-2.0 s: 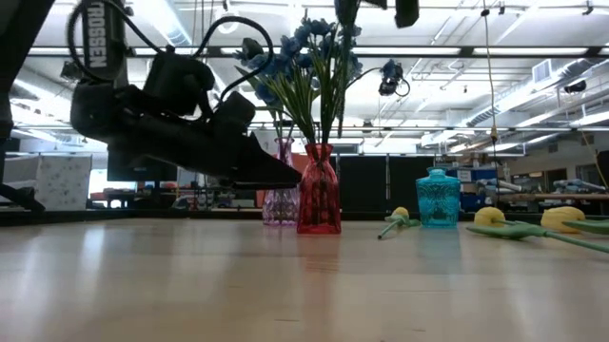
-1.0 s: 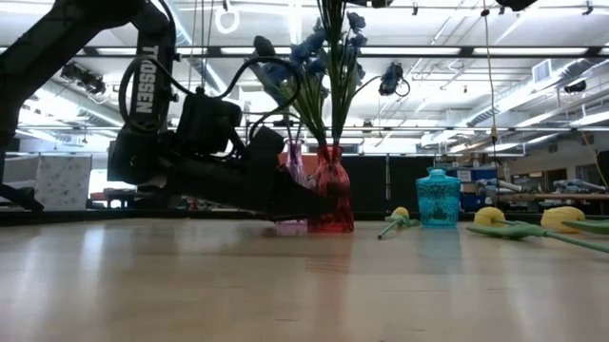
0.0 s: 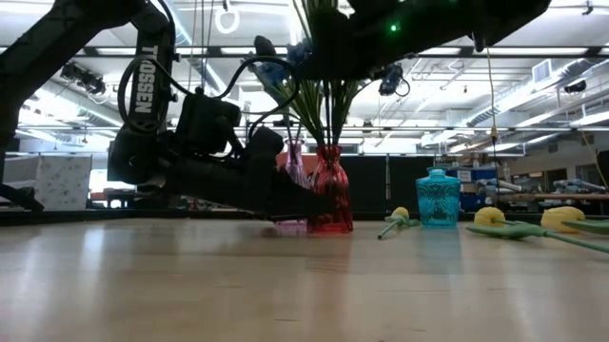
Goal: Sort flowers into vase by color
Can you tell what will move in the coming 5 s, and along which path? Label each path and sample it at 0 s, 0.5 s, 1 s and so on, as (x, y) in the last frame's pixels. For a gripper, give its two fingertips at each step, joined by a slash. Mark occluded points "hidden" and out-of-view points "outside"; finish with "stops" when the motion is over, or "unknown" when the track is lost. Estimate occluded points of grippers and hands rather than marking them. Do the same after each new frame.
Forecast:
red glass vase: (329, 192) (329, 192) (329, 191) (330, 190) (331, 190) (336, 192) (344, 192) (344, 192) (344, 192) (343, 192) (336, 192)
blue flower bunch: (325, 62) (324, 66) (320, 76) (317, 82) (316, 84) (319, 84) (324, 84) (327, 84) (328, 84) (325, 84) (308, 84)
blue flower bunch: (319, 101) (321, 102) (323, 103) (326, 103) (330, 103) (337, 103) (346, 103) stops
robot's left gripper: (330, 212)/(333, 208) (330, 212)/(332, 208) (330, 210)/(333, 206) (332, 205)/(333, 201) (331, 207)/(333, 203) (320, 213)/(323, 208) (297, 212)/(300, 210) (282, 197)/(283, 195) (258, 177)/(255, 175) (221, 157)/(219, 150) (207, 108)/(174, 82)
robot's right gripper: (295, 73)/(302, 74) (298, 63)/(305, 67) (302, 105)/(308, 108) (307, 126)/(311, 128) (310, 135)/(319, 140) (319, 139)/(328, 144) (335, 131)/(344, 138) (356, 126)/(363, 134) (391, 178)/(396, 180) (381, 194)/(390, 194) (353, 202)/(362, 202)

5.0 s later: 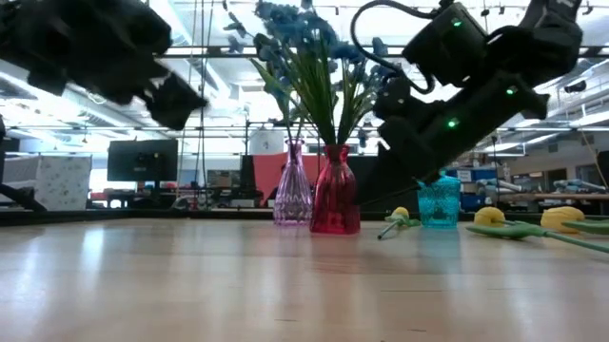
red glass vase: (336, 192) (279, 191) (250, 191) stops
blue flower bunch: (308, 84) (254, 82) (227, 82) stops
blue flower bunch: (349, 105) (294, 105) (270, 105) stops
yellow tulip: (399, 220) (399, 220) (399, 220) (399, 220) (399, 220) (394, 182) (390, 143) (385, 105) (403, 82) (379, 52) (389, 25)
robot's left gripper: (207, 108)/(174, 82) (131, 57)/outside (114, 106)/(35, 53) (96, 107)/(1, 46) (89, 102)/outside (94, 132)/(14, 75) (90, 133)/(8, 74) (92, 133)/(14, 75) (110, 128)/(46, 77) (127, 128)/(74, 86) (125, 129)/(72, 85)
robot's right gripper: (353, 202)/(362, 202) (293, 203)/(306, 200) (278, 179)/(292, 178) (388, 181)/(407, 181) (386, 207)/(408, 207) (391, 232)/(409, 229) (407, 224)/(409, 223) (405, 115)/(407, 115) (439, 109)/(441, 109) (380, 49)/(381, 50) (372, 52)/(373, 52)

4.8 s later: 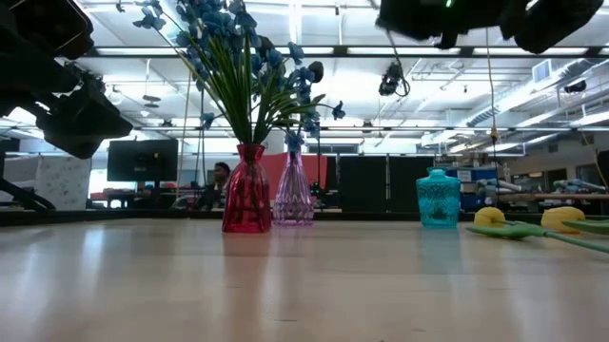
yellow tulip: (381, 11) (400, 45) (402, 63) (390, 84) (387, 98) (393, 108) (394, 106) (401, 111) stops
robot's left gripper: (126, 128)/(74, 86) (127, 129)/(76, 86) (168, 112)/(140, 80) (161, 114)/(123, 70) (160, 116)/(125, 69) (158, 119)/(121, 73) (156, 119)/(118, 72) (155, 118)/(116, 71) (151, 118)/(108, 68) (143, 120)/(95, 67) (139, 118)/(83, 68)
robot's right gripper: (377, 21)/(378, 22) (398, 70)/(399, 71) (413, 88)/(414, 88) (398, 109)/(399, 110) (395, 117)/(396, 117) (409, 131)/(410, 131) (411, 133)/(412, 133) (417, 142)/(421, 142) (422, 140)/(433, 140) (422, 84)/(436, 87) outside

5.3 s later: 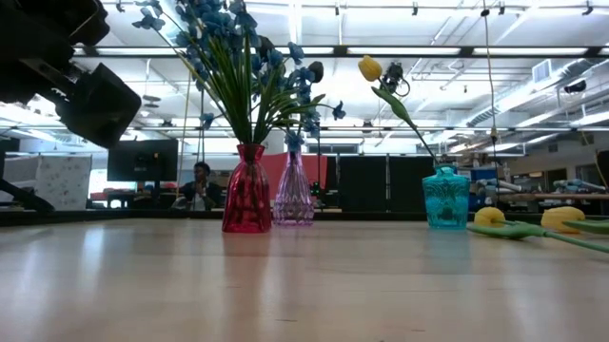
yellow tulip: (580, 223) (580, 223) (580, 223) (580, 223) (581, 223) (582, 221) (582, 223) (576, 224) (546, 195) (488, 122) (438, 63)
robot's left gripper: (133, 105)/(61, 51) (126, 100)/(49, 40) (124, 99)/(43, 39) (124, 101)/(42, 42) (126, 101)/(46, 45) (123, 116)/(44, 64) (119, 116)/(37, 62) (118, 116)/(34, 62) (112, 117)/(23, 62) (117, 114)/(32, 59) (125, 107)/(47, 51)
robot's right gripper: outside outside (559, 122)/(568, 122) outside outside outside outside outside outside (490, 133)/(490, 133) (441, 73)/(441, 73)

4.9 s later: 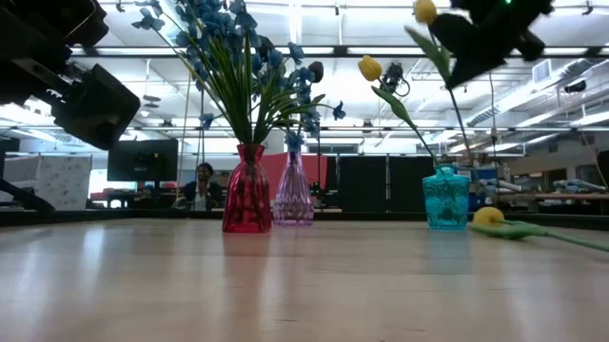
turquoise glass vase: (446, 199) (446, 199) (446, 199) (446, 199) (446, 199) (446, 199) (454, 199) (467, 199) stops
yellow tulip: (402, 112) (402, 112) (402, 112) (410, 102) (415, 96) (414, 97) (427, 97) (428, 114) (435, 109) (442, 110) (442, 112)
yellow tulip: (441, 64) (430, 59) (417, 57) (413, 58) (414, 64) (415, 72) (431, 87) (429, 99) (430, 94) (434, 92) (427, 98)
robot's left gripper: (122, 107)/(41, 50) (126, 108)/(52, 51) (125, 112)/(52, 55) (125, 112)/(52, 55) (126, 112)/(53, 54) (125, 113)/(53, 55) (125, 112)/(53, 54) (125, 112)/(53, 53) (125, 112)/(54, 53) (126, 106)/(55, 45) (116, 109)/(35, 45)
robot's right gripper: (451, 91)/(451, 91) (429, 55)/(429, 55) (423, 75)/(423, 75) (415, 79)/(415, 79) (417, 73)/(417, 73) (419, 83)/(419, 83) (432, 111)/(432, 111) (436, 129)/(439, 129) (437, 106)/(448, 107) (506, 116)/(520, 119) (527, 172)/(545, 176)

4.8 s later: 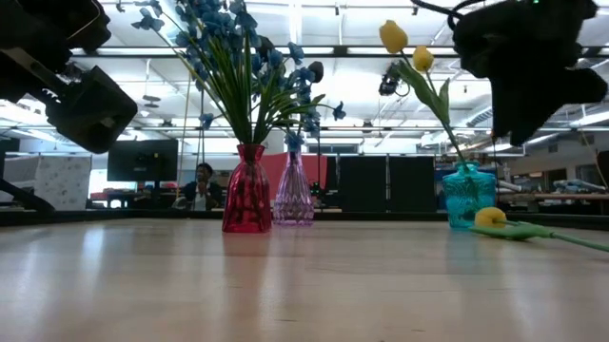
yellow tulip: (527, 231) (527, 231) (527, 231) (512, 229) (487, 145) (463, 62) (447, 35) (443, 42) (442, 45) (441, 49) (446, 74)
robot's left gripper: (120, 104)/(42, 38) (120, 110)/(40, 51) (121, 108)/(42, 48) (121, 109)/(42, 49) (120, 112)/(42, 53) (120, 112)/(42, 53) (122, 113)/(46, 56) (123, 114)/(48, 57) (123, 116)/(48, 61) (123, 117)/(47, 64) (123, 119)/(47, 67)
robot's right gripper: (499, 137)/(514, 144) (549, 222)/(568, 222) (533, 241)/(553, 243) (544, 246)/(547, 246) (514, 145)/(516, 147) (448, 10)/(450, 13) (437, 21)/(440, 21) (439, 52)/(442, 51) (438, 55)/(441, 55) (433, 48)/(436, 48) (443, 80)/(446, 80)

